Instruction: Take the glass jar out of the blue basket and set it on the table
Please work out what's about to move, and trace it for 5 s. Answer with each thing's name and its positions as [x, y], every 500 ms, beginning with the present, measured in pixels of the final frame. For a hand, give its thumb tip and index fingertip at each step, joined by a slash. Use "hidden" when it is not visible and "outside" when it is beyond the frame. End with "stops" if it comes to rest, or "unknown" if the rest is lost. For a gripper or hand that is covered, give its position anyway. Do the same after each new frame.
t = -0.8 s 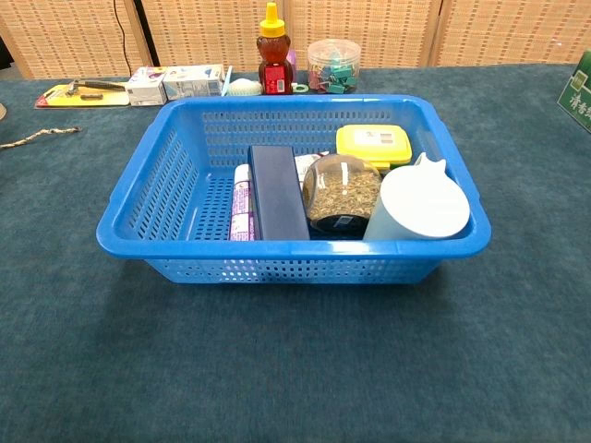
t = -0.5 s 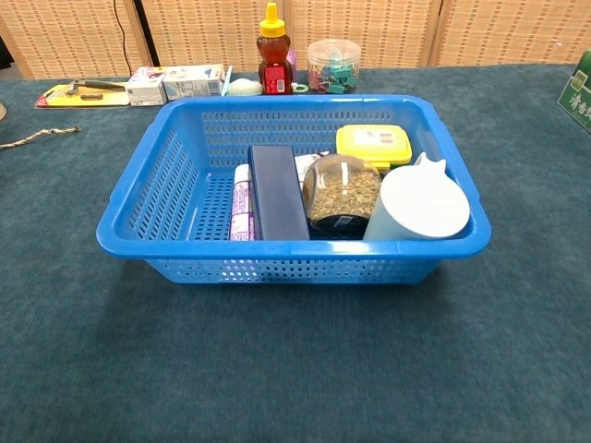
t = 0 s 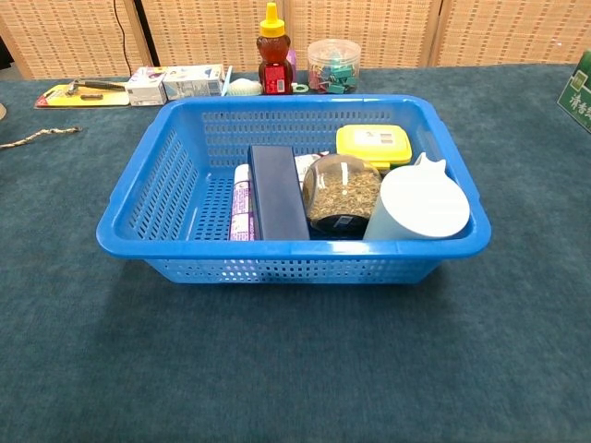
glass jar of dried herbs: [344, 196] [344, 196] [344, 196] [344, 196] [344, 196] [344, 196] [344, 196] [344, 195] [340, 189] [324, 163] [359, 65]
pale blue cup: [416, 212] [416, 212] [416, 212] [416, 212] [416, 212] [416, 212] [416, 212] [417, 212] [417, 213] [405, 208] [397, 207]
long navy blue box: [279, 206] [279, 206] [279, 206] [279, 206] [279, 206] [279, 206] [279, 206] [280, 206] [274, 207] [268, 208] [267, 208]
five-fingered robot hand: outside outside outside [358, 164]/[287, 56] [311, 183]/[253, 82] [321, 210]/[273, 112] [328, 228]/[291, 139] [335, 229]/[304, 161] [331, 222]/[308, 158] [312, 200]/[291, 129] [338, 91]/[327, 41]

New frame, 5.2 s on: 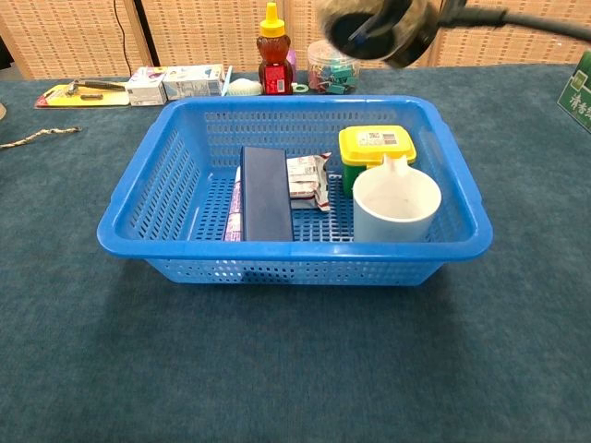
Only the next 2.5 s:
glass jar of dried herbs: [378, 18] [529, 21] [570, 111] [561, 148] [554, 150] [550, 158]
five-fingered robot hand: [353, 39]/[346, 0] [507, 44]/[510, 0] [559, 139]/[548, 80] [555, 171]/[532, 111] [554, 168]/[518, 97] [560, 154]/[517, 87]

